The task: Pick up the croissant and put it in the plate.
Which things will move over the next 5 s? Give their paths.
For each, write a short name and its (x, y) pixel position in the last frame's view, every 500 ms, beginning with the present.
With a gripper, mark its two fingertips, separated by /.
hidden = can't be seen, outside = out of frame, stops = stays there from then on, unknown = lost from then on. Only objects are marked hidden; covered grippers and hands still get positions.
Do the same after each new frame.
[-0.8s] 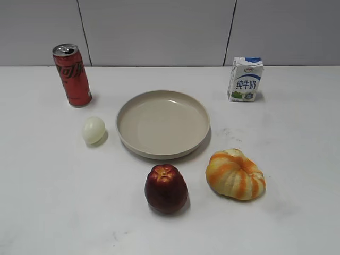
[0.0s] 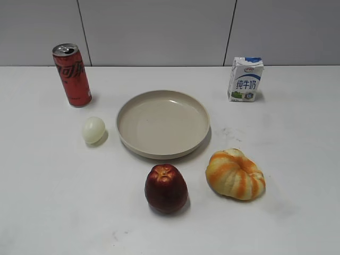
orange striped croissant: (235, 174) (235, 174) (235, 174) (222, 148) (209, 121) (197, 94) (185, 107) (173, 121) (170, 125) stops
black robot gripper: outside outside (280, 140)/(312, 147) (247, 123)/(278, 125) (215, 106)/(244, 102) (182, 89)/(210, 80) (176, 92)/(204, 80) (171, 96)/(199, 81) (230, 104)/(264, 90) (318, 156)/(337, 148) outside

